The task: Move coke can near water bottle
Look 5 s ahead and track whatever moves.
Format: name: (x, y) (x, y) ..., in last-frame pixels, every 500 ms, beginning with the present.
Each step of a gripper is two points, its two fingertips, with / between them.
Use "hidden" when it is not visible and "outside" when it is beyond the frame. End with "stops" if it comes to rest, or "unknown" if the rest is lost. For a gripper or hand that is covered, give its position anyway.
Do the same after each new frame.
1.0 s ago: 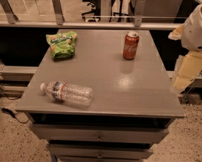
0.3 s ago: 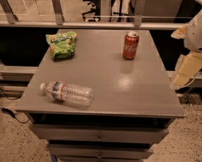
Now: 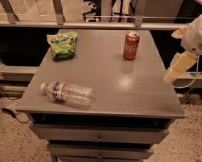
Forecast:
red coke can: (131, 46) (131, 46) (131, 46) (131, 46) (131, 46) (128, 43) (122, 41) (118, 38) (115, 40) (107, 50) (100, 60)
robot gripper with yellow fingers: (166, 80)/(172, 35) (153, 69)/(165, 32) (139, 59)/(155, 30) (131, 54)/(149, 31) (127, 52)/(145, 33) (122, 46)/(128, 37) (116, 43)/(120, 35) (111, 40)/(117, 32) (108, 42)/(114, 34) (100, 53)/(106, 43) (92, 65)/(98, 53)

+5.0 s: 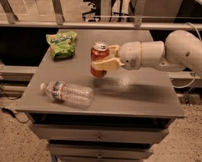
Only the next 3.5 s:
red coke can: (100, 60) (99, 67) (97, 75) (95, 82) (96, 84) stops
robot gripper with yellow fingers: (92, 65)/(98, 53) (92, 73)/(97, 60) (91, 82)/(95, 67) (90, 89)/(93, 73) (91, 92)/(93, 75) (101, 102)/(95, 65) (117, 96)/(111, 53) (129, 89)/(124, 43)

